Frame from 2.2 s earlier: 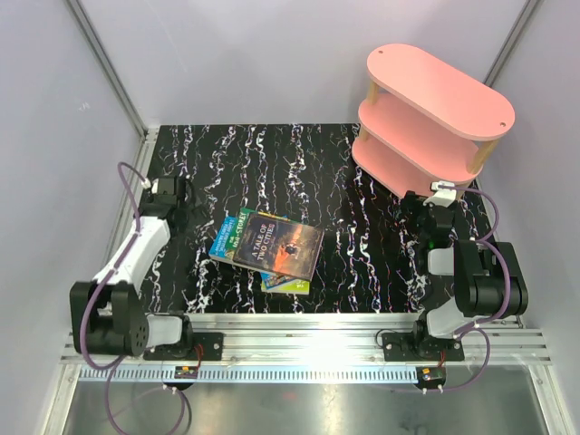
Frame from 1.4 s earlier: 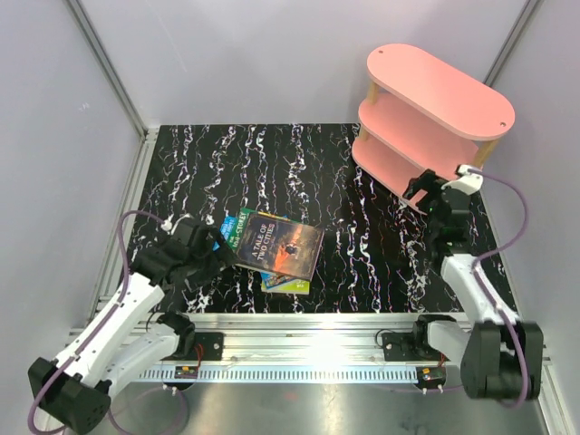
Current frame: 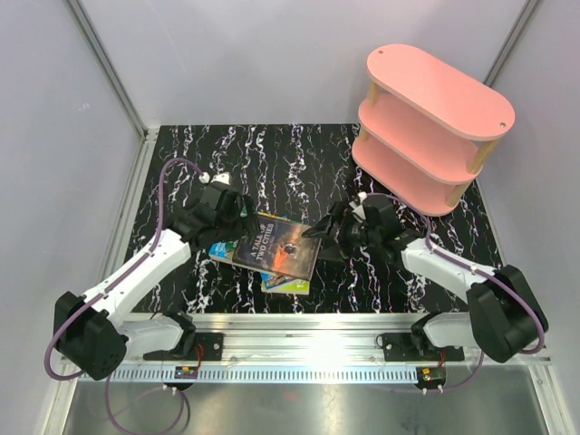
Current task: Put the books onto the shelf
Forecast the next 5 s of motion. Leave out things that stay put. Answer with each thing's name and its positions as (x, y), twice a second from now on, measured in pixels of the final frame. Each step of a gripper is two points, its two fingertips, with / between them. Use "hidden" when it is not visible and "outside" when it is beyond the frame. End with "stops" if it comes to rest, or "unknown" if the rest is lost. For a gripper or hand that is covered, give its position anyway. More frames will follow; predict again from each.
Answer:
dark book A Tale of Two Cities: (276, 247) (261, 243) (260, 243) (259, 244) (327, 208) (376, 190) (386, 185) (388, 182) stops
green Treehouse book: (259, 237) (259, 237) (259, 237) (259, 237) (259, 237) (253, 236) (240, 234) (227, 233) (213, 231) stops
robot's left gripper: (228, 234)/(259, 228) (240, 238)/(269, 234) (243, 236)/(272, 232) (250, 234)/(279, 231) (247, 207)/(278, 204) (225, 224)/(257, 220) (214, 240)/(246, 235) (213, 241)/(246, 236) (211, 244)/(244, 240) (209, 253)/(242, 249) (229, 244)/(261, 241)
robot's right gripper: (303, 234)/(317, 255) (296, 237)/(310, 255) (286, 233)/(302, 249) (287, 243)/(290, 245) (334, 212)/(337, 216) (399, 192)/(399, 197) (405, 188)/(403, 193) (414, 168)/(411, 173) (405, 194)/(403, 198) (416, 172)/(406, 191) (405, 186)/(397, 209)

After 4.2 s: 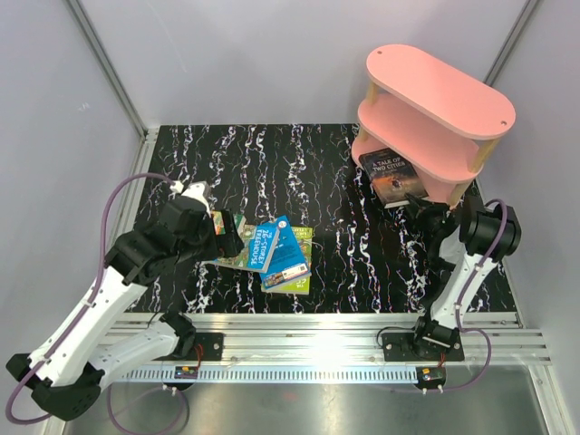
dark book A Tale of Two Cities: (393, 178) (393, 180) (392, 183) (391, 185) (390, 183) (388, 181) (377, 164) (369, 154) stops
pink three-tier shelf: (430, 128) (430, 125) (430, 122) (430, 120) (430, 120) (430, 120) (431, 116) stops
robot's left gripper: (209, 248)/(242, 244) (213, 251)/(246, 248) (242, 243)/(273, 241) (308, 213)/(338, 214) (309, 216)/(339, 219) (284, 213)/(313, 214) (263, 222)/(291, 221) (264, 219)/(292, 217) (308, 172)/(333, 166) (306, 175)/(328, 164) (360, 175)/(375, 159)
robot's right gripper: (406, 196)/(404, 200) (416, 170)/(406, 190) (401, 196)/(394, 219) (401, 194)/(401, 211) (401, 214)/(407, 231) (390, 207)/(395, 222) (373, 187)/(373, 189) (379, 178)/(379, 178) (398, 184)/(398, 184) (418, 174)/(417, 186) (410, 208)/(414, 223)

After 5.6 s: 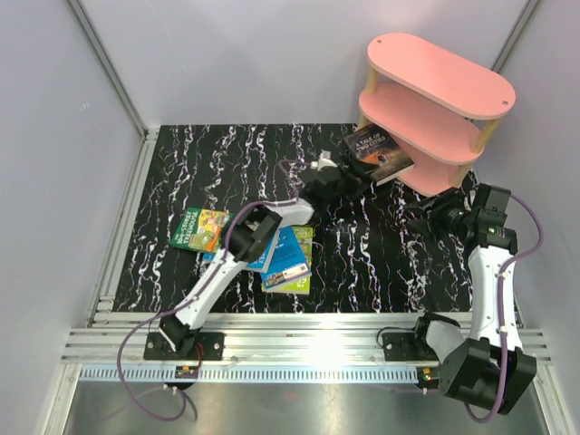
dark book A Tale of Two Cities: (378, 154) (379, 154) (379, 154) (385, 151) (399, 147) stops
green Treehouse book: (208, 231) (208, 231) (208, 231) (208, 231) (208, 231) (208, 231) (208, 231) (209, 228) (218, 210) (228, 198) (242, 181)
robot's left gripper: (366, 183)/(375, 165) (321, 185)/(335, 170) (265, 191)/(288, 182) (238, 221)/(264, 210) (233, 224)/(260, 213) (230, 210)/(258, 200) (192, 255)/(211, 232) (193, 257)/(206, 232) (200, 222)/(203, 215) (208, 202)/(211, 196) (230, 176)/(231, 173)
robot's right gripper: (405, 206)/(409, 221) (376, 197)/(376, 197) (330, 148)/(330, 148) (355, 170)/(355, 170) (384, 168)/(384, 168) (339, 164)/(365, 168) (302, 176)/(323, 190) (307, 185)/(329, 200) (308, 192)/(329, 207) (295, 178)/(310, 200) (274, 171)/(286, 197)

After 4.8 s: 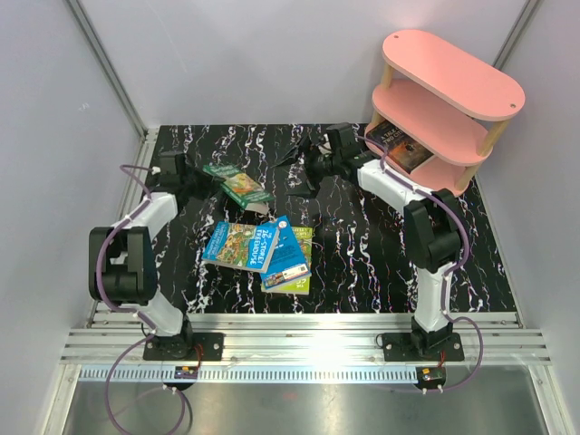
green Treehouse book: (238, 186) (250, 172) (262, 153) (269, 149) (275, 145) (279, 138) (281, 137) (288, 144) (321, 153) (389, 164) (393, 160)
robot's left gripper: (222, 183)/(223, 181) (235, 169)/(236, 165) (245, 148)/(247, 144) (250, 149)/(251, 145) (260, 144)/(261, 140) (262, 137)/(263, 133) (266, 130)/(267, 127) (269, 141)/(270, 138) (295, 156)/(299, 150) (283, 176)/(291, 165) (282, 180)/(290, 171)
robot's right gripper: (274, 168)/(286, 193) (278, 181)/(287, 208) (281, 175)/(287, 203) (293, 153)/(292, 180) (296, 149)/(293, 176) (298, 149)/(293, 176) (296, 151)/(291, 178) (303, 153)/(302, 158) (337, 158)/(336, 164) (402, 171)/(401, 177) (406, 173)/(405, 179)

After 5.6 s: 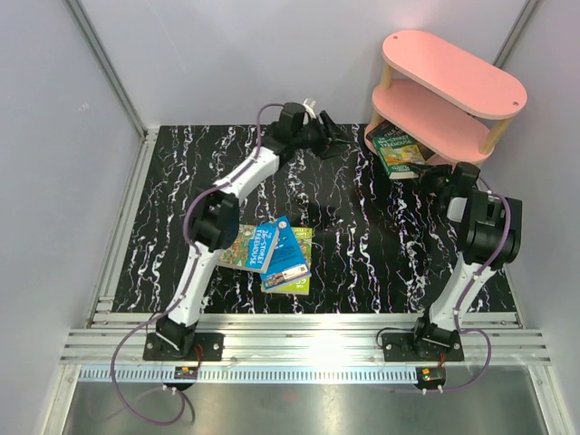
green Treehouse book: (400, 155) (403, 151) (405, 150) (410, 156) (414, 155) (410, 146) (408, 146) (408, 147) (407, 146) (405, 143) (404, 142)
robot's left gripper: (345, 150)/(353, 141) (360, 193)/(367, 184) (339, 218)/(347, 212) (329, 231)/(337, 226) (327, 230)/(335, 225) (325, 233)/(332, 229) (321, 231)/(328, 227) (325, 222)/(331, 218) (316, 215)/(322, 212) (309, 216)/(315, 213) (307, 216)/(313, 213)
robot's right gripper: (408, 164)/(406, 170) (414, 152)/(410, 169) (426, 150)/(417, 165) (437, 150)/(425, 162) (441, 168)/(438, 171) (440, 149)/(430, 159) (447, 151)/(429, 172) (448, 163)/(438, 180) (393, 172)/(393, 172) (388, 172)/(388, 172) (394, 175)/(394, 175)

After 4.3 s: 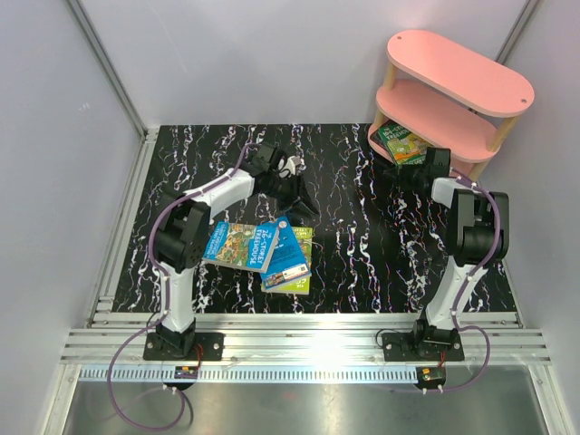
robot's left gripper: (312, 217)/(317, 214) (308, 215)/(314, 212) (307, 217)/(312, 214) (307, 218)/(312, 214) (306, 219)/(312, 216) (304, 228)/(309, 225) (305, 227)/(310, 224) (307, 223)/(312, 221) (304, 225)/(308, 223) (301, 232)/(306, 230) (300, 235)/(304, 232)
robot's right gripper: (386, 173)/(386, 173) (393, 170)/(393, 170) (399, 179)/(399, 179) (404, 180)/(404, 180) (406, 176)/(406, 176) (410, 166)/(410, 166) (394, 159)/(396, 164) (426, 162)/(429, 185) (446, 155)/(447, 167) (443, 185)/(443, 185) (447, 178)/(447, 178)

